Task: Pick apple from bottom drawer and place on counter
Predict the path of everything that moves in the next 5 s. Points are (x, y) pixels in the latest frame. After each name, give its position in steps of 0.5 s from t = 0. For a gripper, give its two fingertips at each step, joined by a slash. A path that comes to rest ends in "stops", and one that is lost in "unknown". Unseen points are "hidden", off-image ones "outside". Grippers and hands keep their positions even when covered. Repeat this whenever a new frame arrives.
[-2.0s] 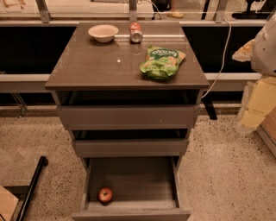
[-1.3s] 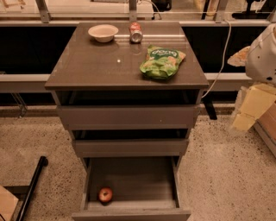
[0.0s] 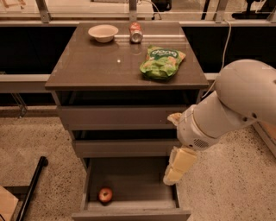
robot gripper with yellow fingers: (168, 118)/(167, 182) (163, 123)/(159, 186) (147, 128)/(138, 185) (142, 134)/(133, 186) (139, 139)/(129, 190) (134, 140)/(127, 185) (131, 142)/(125, 183) (128, 146)/(122, 184) (125, 154)/(118, 191) (122, 161)/(115, 196) (118, 163)/(111, 197)

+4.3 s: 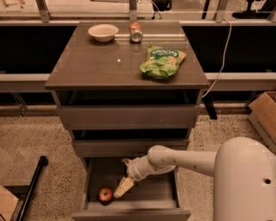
red apple: (105, 195) (105, 195) (105, 195) (105, 195) (105, 195) (105, 195) (105, 195) (105, 194) (106, 193) (108, 189) (112, 181)
robot gripper with yellow fingers: (123, 160)/(116, 196) (120, 162)/(112, 196) (116, 164)/(109, 197) (114, 166)/(107, 197) (112, 168)/(104, 199) (111, 172)/(102, 201) (110, 176)/(100, 204) (107, 182)/(99, 202) (106, 186)/(100, 200) (107, 181)/(102, 196) (111, 172)/(106, 189)

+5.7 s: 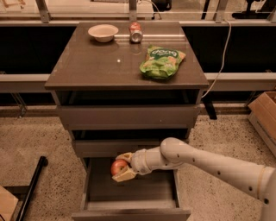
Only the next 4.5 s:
red apple: (119, 168) (119, 134) (119, 100) (118, 73) (118, 63) (117, 53) (118, 48) (118, 52) (119, 56) (120, 59)
robot gripper with yellow fingers: (116, 158)/(114, 178) (115, 122)/(113, 146) (114, 86)/(111, 114) (112, 59)/(110, 88) (112, 49)/(109, 78) (112, 38)/(108, 67) (113, 35)/(108, 61) (115, 40)/(109, 64) (117, 46)/(111, 66) (118, 49)/(112, 69)

